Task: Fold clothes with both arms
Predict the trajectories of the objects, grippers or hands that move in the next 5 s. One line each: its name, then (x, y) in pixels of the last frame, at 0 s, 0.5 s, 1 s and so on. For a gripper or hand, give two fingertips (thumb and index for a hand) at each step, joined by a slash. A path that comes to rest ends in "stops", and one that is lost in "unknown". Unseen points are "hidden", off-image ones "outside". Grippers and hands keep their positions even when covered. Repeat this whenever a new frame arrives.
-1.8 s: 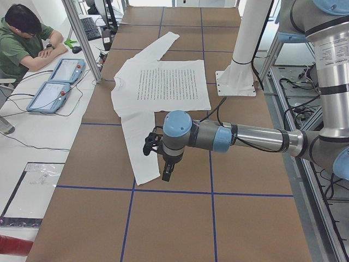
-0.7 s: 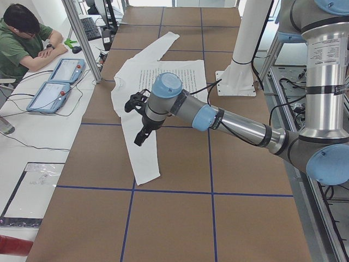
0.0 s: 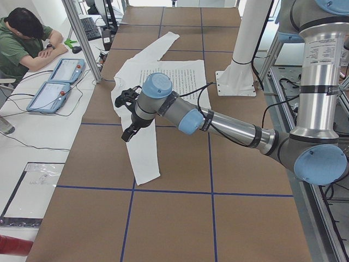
hand on the left: (62, 46)/(67, 49) (53, 49)/(57, 51) (44, 51)/(48, 52) (35, 54)/(38, 53) (35, 56)/(38, 55) (32, 52)/(34, 51) (28, 48)/(31, 47) (27, 46)/(30, 46) (28, 49)/(31, 48) (30, 51)/(33, 51) (31, 57)/(35, 56)
hand on the right: (40, 52)/(39, 56) (39, 50)/(39, 54) (37, 48)/(39, 52) (36, 46)/(39, 49) (36, 47)/(39, 50) (34, 47)/(36, 50) (33, 47)/(33, 50) (32, 47)/(31, 50) (31, 47)/(30, 50) (31, 46)/(30, 50) (33, 51)/(32, 55)
robot's left gripper: (127, 140)/(141, 127) (128, 140)/(142, 127) (128, 140)/(142, 127) (128, 139)/(142, 126) (128, 139)/(142, 126) (128, 139)/(142, 126) (128, 139)/(142, 126) (128, 139)/(142, 126) (129, 139)/(143, 126) (130, 141)/(144, 128) (132, 147)/(146, 133)
robot's right gripper: (174, 6)/(172, 2) (171, 20)/(170, 16) (171, 28)/(171, 24) (169, 33)/(169, 29) (170, 35)/(170, 31) (171, 36)/(171, 32) (171, 36)/(171, 32) (170, 36)/(170, 34) (169, 33)/(169, 33) (165, 25)/(165, 25) (155, 24)/(155, 23)

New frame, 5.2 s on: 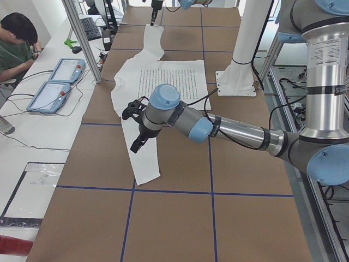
robot's left gripper: (135, 150)/(148, 136) (139, 153)/(151, 138) (141, 154)/(152, 139) (142, 155)/(153, 140) (143, 157)/(154, 142) (139, 152)/(151, 138) (136, 156)/(149, 142) (140, 170)/(152, 156) (149, 177)/(160, 165) (152, 178)/(163, 167) (154, 178)/(164, 167)
robot's right gripper: (152, 26)/(152, 26) (145, 38)/(145, 38) (141, 66)/(142, 65) (148, 83)/(148, 82) (144, 84)/(148, 78) (135, 68)/(140, 61) (140, 43)/(142, 36) (154, 25)/(153, 19) (161, 20)/(159, 14) stops

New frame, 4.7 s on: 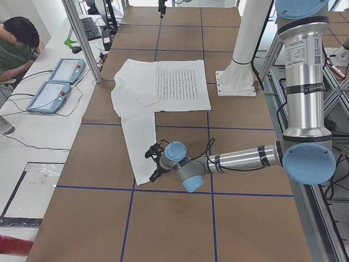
white long-sleeved shirt with black text: (154, 100) (154, 100) (154, 100) (154, 100) (154, 100) (154, 99) (155, 97) (155, 96) (157, 92) (158, 89) (159, 88)
robot's left gripper: (153, 178)/(164, 166) (154, 178)/(164, 168) (154, 177)/(160, 171) (155, 177)/(160, 171) (155, 177)/(161, 171) (157, 175)/(159, 173) (158, 168)/(158, 168) (148, 140)/(148, 140) (136, 106)/(136, 106) (131, 69)/(131, 69) (142, 54)/(142, 53)

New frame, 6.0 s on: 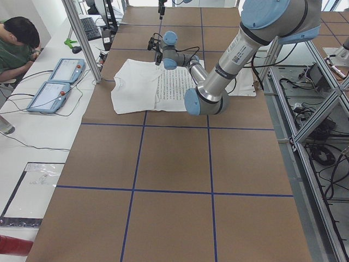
robot's left gripper: (157, 64)/(160, 54) (149, 70)/(155, 60) (140, 79)/(149, 70) (141, 82)/(150, 73) (143, 83)/(153, 74) stops
robot's right gripper: (161, 21)/(159, 15) (156, 36)/(156, 30) (150, 59)/(152, 51) (151, 76)/(153, 68) (149, 81)/(151, 74) (150, 82)/(152, 76) (151, 82)/(152, 77) (151, 81)/(152, 78) (150, 78)/(150, 78) (149, 67)/(149, 66) (148, 60)/(148, 60)

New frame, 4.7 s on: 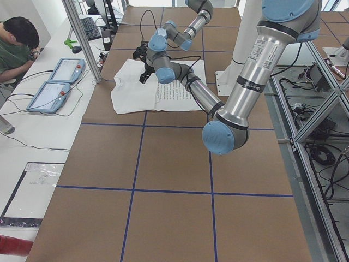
robot's left gripper: (144, 83)/(153, 73) (144, 83)/(153, 73) (145, 82)/(154, 72) (157, 81)/(165, 70) (179, 87)/(184, 75) (196, 100)/(198, 89) (201, 110)/(201, 99) (206, 111)/(206, 103) (208, 112)/(208, 105) stops
robot's right gripper: (149, 63)/(149, 63) (148, 61)/(148, 59) (150, 61)/(150, 55) (168, 51)/(168, 45) (185, 48)/(185, 43) (195, 52)/(196, 47) (197, 53)/(198, 48) stops

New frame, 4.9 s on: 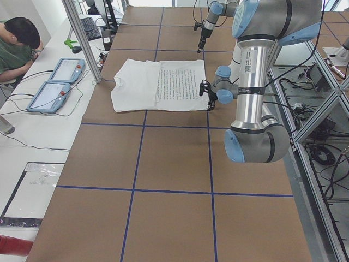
robot's left gripper: (208, 111)/(209, 105) (209, 109)/(209, 104) (209, 109)/(209, 104) (209, 108)/(209, 107) (208, 105)/(208, 105) (208, 97)/(208, 97) (209, 94)/(209, 94) stops
robot's right gripper: (198, 54)/(199, 49) (198, 54)/(199, 49) (198, 54)/(199, 49) (198, 54)/(199, 49) (199, 55)/(199, 50) (201, 59)/(201, 54) (201, 61)/(201, 56) (201, 62)/(201, 58) (201, 63)/(201, 59) stops

